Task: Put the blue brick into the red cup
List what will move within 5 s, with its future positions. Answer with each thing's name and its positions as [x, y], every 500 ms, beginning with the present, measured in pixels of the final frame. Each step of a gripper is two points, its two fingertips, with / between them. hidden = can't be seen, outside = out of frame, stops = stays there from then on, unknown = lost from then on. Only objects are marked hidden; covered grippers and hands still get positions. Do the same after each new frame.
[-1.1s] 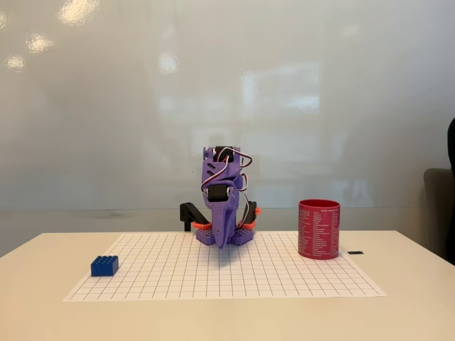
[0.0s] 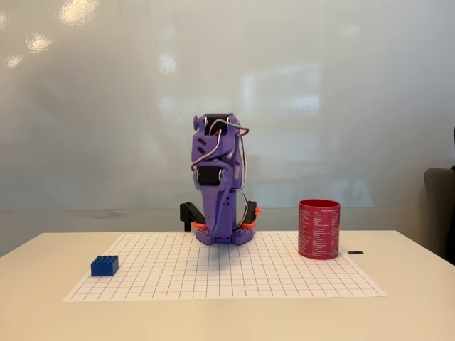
blue brick: [105, 266] [105, 266] [105, 266] [105, 266] [105, 266] [105, 266] [105, 266] [105, 266] [103, 262] [95, 246] [87, 230]
gripper: [214, 233]/[214, 233] [216, 203]/[216, 203] [196, 237]/[196, 237] [150, 245]/[150, 245] [124, 257]/[124, 257] [103, 251]/[103, 251] [109, 245]/[109, 245] [119, 249]/[60, 256] [133, 262]/[74, 274] [127, 272]/[110, 275] [105, 250]/[89, 250]

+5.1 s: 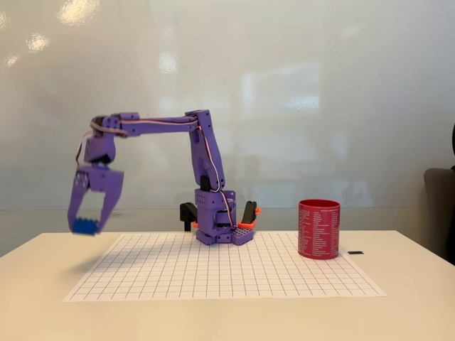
blue brick: [85, 227] [188, 191] [290, 155] [306, 168] [321, 182] [318, 188] hidden hidden hidden hidden hidden
gripper: [95, 234]/[78, 232] [134, 157]/[122, 146] [293, 169]/[298, 161] [339, 172]/[352, 165] [326, 189]/[339, 184] [315, 197]/[328, 194] [308, 194]/[350, 186] [312, 198]/[312, 198] [321, 189]/[321, 189] [243, 131]/[243, 131] [226, 155]/[226, 155]

